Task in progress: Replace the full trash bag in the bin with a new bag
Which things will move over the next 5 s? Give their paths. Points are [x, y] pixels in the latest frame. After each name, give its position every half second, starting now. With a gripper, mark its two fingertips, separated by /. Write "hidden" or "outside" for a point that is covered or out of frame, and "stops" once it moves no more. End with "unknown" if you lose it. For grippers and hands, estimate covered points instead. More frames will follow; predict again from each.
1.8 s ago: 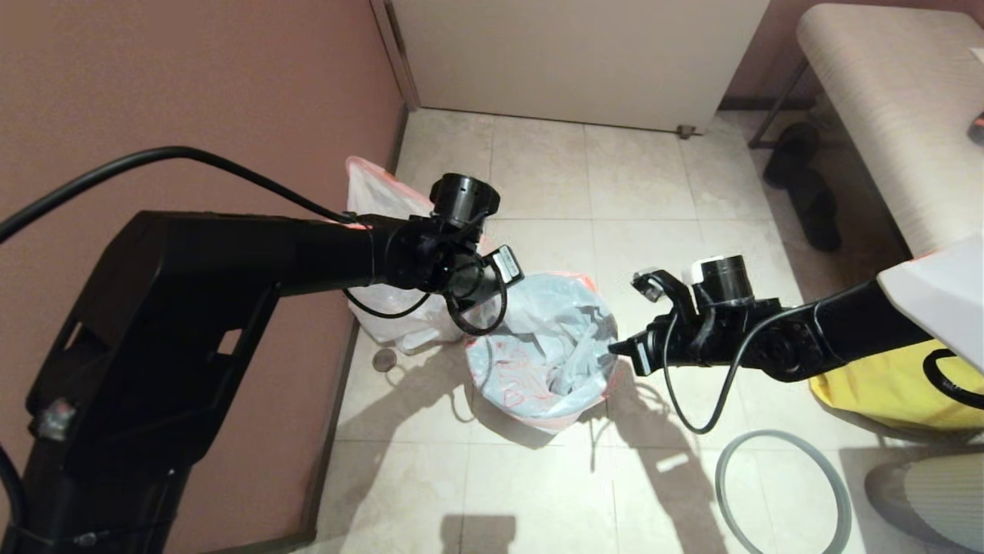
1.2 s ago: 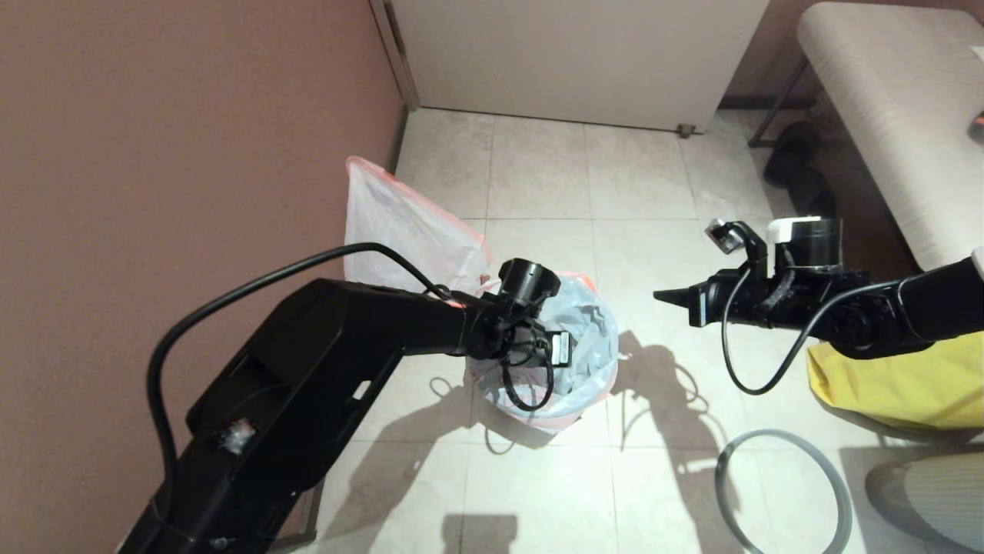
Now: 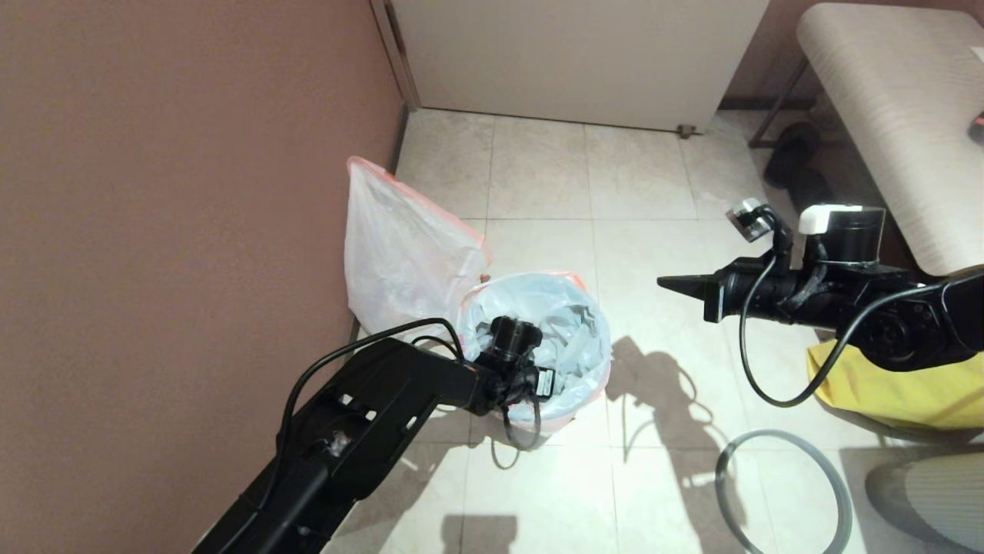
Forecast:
robot's left gripper: [538, 372]/[539, 372] [538, 292]/[539, 292] [482, 234]/[483, 234] [466, 219]/[467, 219] [479, 246]/[480, 245] [482, 254]/[483, 254] [491, 257]/[492, 256] [496, 264]/[497, 264] [501, 269]/[502, 269] [509, 278]/[510, 278] [514, 285]/[515, 285]
robot's right gripper: [659, 279]/[660, 278] [637, 291]/[638, 291] [617, 286]/[617, 286] [715, 340]/[716, 340] [888, 468]/[890, 469] [917, 489]/[918, 490] [850, 438]/[852, 438] [802, 474]/[803, 474] [803, 457]/[812, 456] [801, 446]/[833, 440] [799, 459]/[830, 452]

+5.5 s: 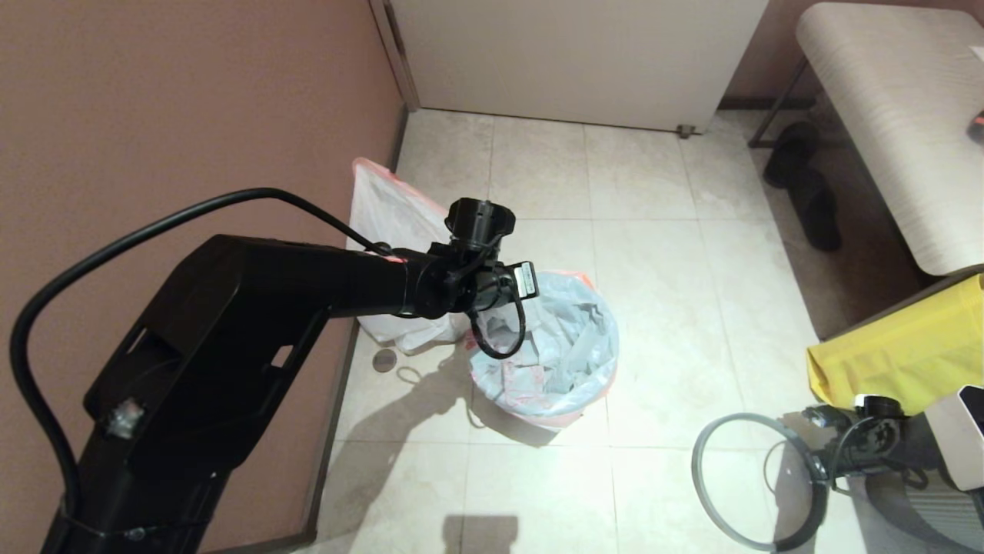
gray plastic bin ring: [760, 482] [752, 433] [744, 384] [684, 287] [596, 318] [538, 331] [540, 338] stops
robot's left gripper: [516, 285]/[517, 285] [514, 283]/[515, 282] [507, 269]/[508, 269] [498, 240]/[499, 240] [484, 216]/[485, 215] [489, 219]/[490, 219] [493, 225]/[494, 225] stops
robot's right gripper: [812, 464]/[816, 464] [805, 455]/[809, 455] [809, 391]/[814, 391] [761, 297]/[766, 298] [656, 283]/[661, 283] [608, 317]/[613, 316] [621, 315]/[626, 315] [612, 330]/[617, 330] stops

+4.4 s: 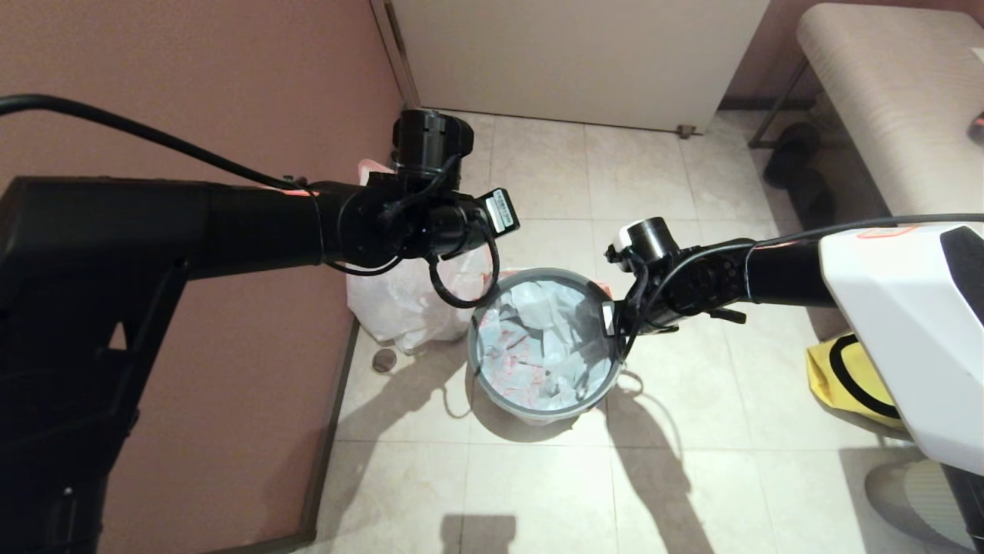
robot's left gripper: [498, 225]/[499, 224] [498, 225]/[499, 224] [498, 224]/[499, 223] [501, 239]/[502, 239] [500, 246]/[501, 246] [501, 260]/[502, 260] [493, 276]/[494, 276] [483, 293]/[484, 293] stops
robot's right gripper: [618, 325]/[623, 324] [618, 323]/[623, 322] [615, 327]/[620, 327] [616, 330]/[621, 329] [603, 330]/[634, 326] [602, 313]/[651, 308] [626, 308]/[628, 308] [624, 316]/[626, 316] [624, 317]/[626, 317] [623, 320]/[624, 320] [621, 326]/[622, 326]

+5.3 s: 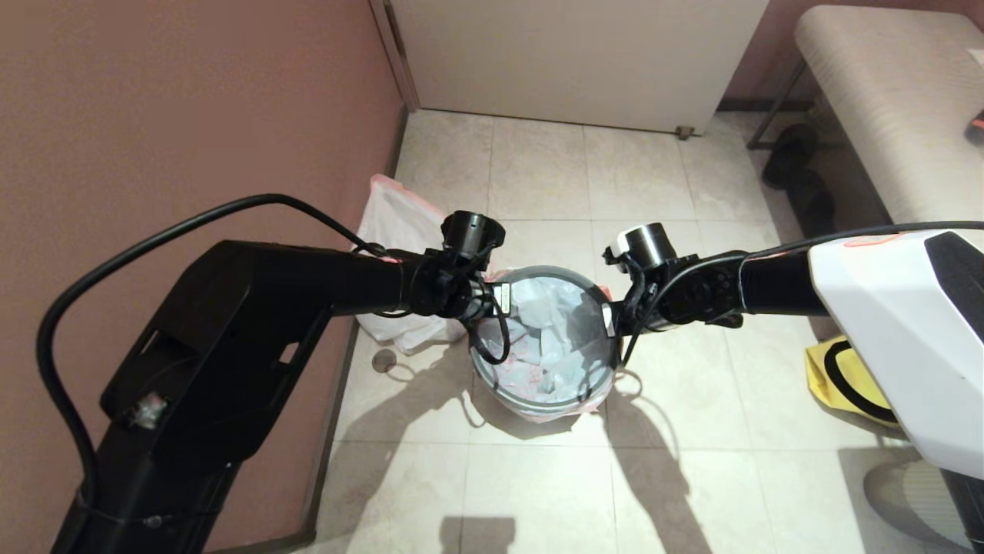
robot's left gripper: [483, 301]/[484, 301] [480, 310]/[481, 310] [480, 307]/[481, 307] [477, 310]/[478, 311] [463, 354]/[464, 354] [455, 370]/[456, 371] [453, 362]/[454, 362] [458, 353]/[459, 353] [460, 349]/[461, 349] [463, 351]/[464, 352] [466, 356]/[467, 356]

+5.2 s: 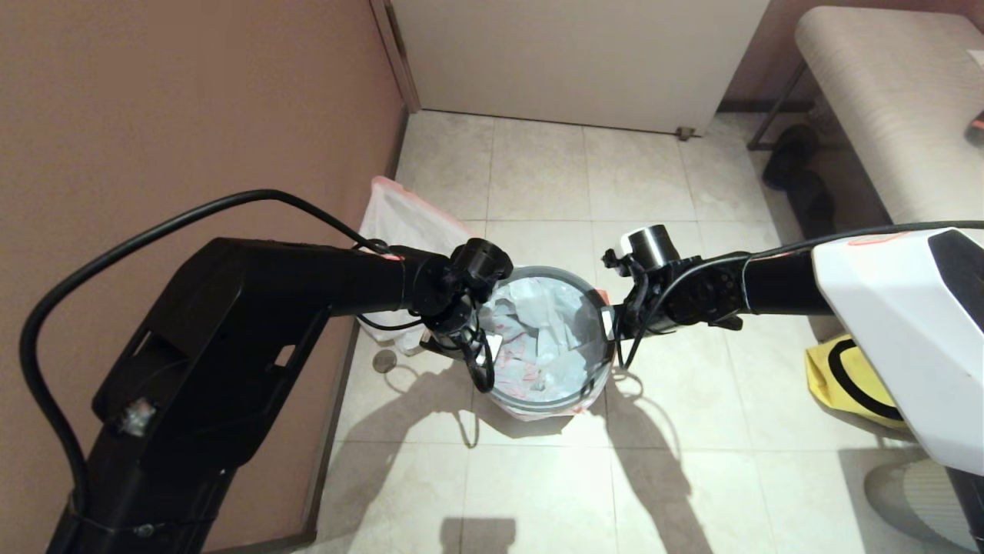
robot's left gripper: [466, 356]/[467, 356] [474, 346]/[475, 346] [466, 288]/[467, 289] [428, 288]/[430, 288] [310, 331]/[312, 331] [180, 344]/[182, 344] [72, 385]/[75, 385] outside outside outside outside
robot's right gripper: [616, 329]/[618, 329] [622, 319]/[623, 319] [668, 292]/[670, 292] [750, 332]/[752, 333] [874, 397]/[876, 397] [957, 458]/[960, 458] outside outside outside outside outside

